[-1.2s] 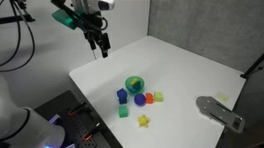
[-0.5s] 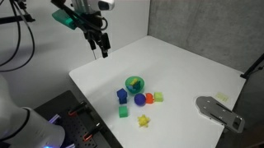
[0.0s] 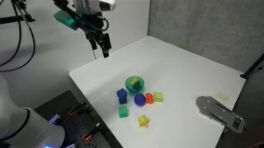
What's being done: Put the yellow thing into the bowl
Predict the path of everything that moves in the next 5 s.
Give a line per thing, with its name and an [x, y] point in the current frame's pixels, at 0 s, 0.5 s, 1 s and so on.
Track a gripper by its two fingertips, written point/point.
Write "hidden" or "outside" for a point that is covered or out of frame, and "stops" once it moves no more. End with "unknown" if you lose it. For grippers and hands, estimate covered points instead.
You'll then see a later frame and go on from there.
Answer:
yellow toy turtle: [144, 121] [144, 121] [144, 121] [144, 121] [144, 121] [144, 121] [144, 121] [144, 121] [144, 120] [144, 117] [142, 100]
gripper: [106, 58]/[95, 51] [115, 55]/[106, 48] [129, 63]/[121, 55] [140, 86]/[134, 75] [150, 107]/[145, 94] [150, 111]/[145, 98] [148, 120]/[144, 107] [146, 127]/[143, 114] [145, 127]/[142, 115] [146, 121]/[144, 114] [146, 102]/[144, 97]

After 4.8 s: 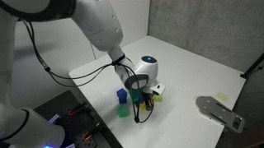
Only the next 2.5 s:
yellow toy turtle: [144, 107] [139, 90] [132, 81] [135, 84] stops
gripper: [147, 110]/[145, 105] [141, 91]/[139, 87] [134, 82]/[132, 78] [134, 83]/[130, 75] [133, 83]/[128, 75] [134, 77]/[126, 68]

